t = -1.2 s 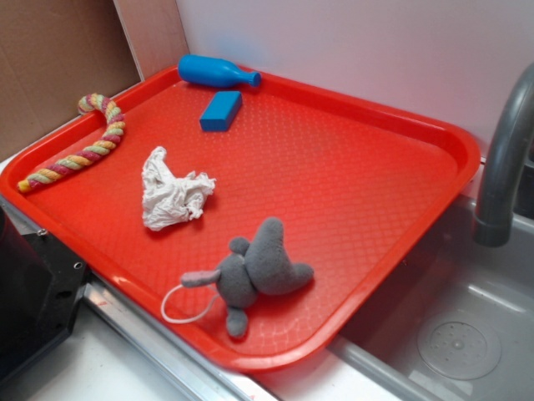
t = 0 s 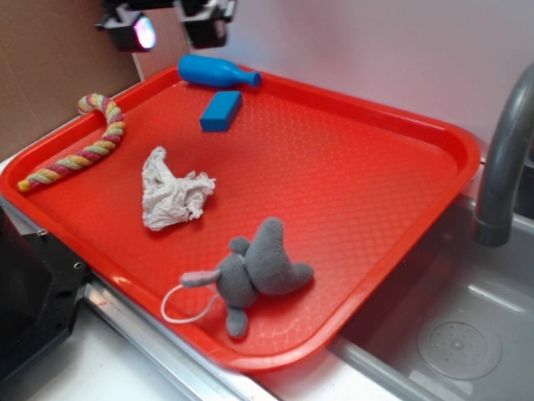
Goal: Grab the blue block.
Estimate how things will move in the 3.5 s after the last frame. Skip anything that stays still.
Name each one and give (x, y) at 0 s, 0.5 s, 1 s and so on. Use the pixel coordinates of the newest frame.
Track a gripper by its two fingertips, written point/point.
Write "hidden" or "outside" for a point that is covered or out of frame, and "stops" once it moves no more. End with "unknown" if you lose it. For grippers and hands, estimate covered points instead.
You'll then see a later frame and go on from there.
blue rectangular block: (221, 111) (221, 111) (223, 112) (222, 112) (221, 111) (221, 111) (211, 101) (200, 90)
robot's right gripper: (149, 51)/(207, 45) (189, 80)/(244, 74) (216, 103)/(266, 100) (217, 104)/(268, 102) (187, 97)/(242, 95) (195, 108)/(248, 105) (218, 110)/(264, 111) (193, 72)/(234, 75)

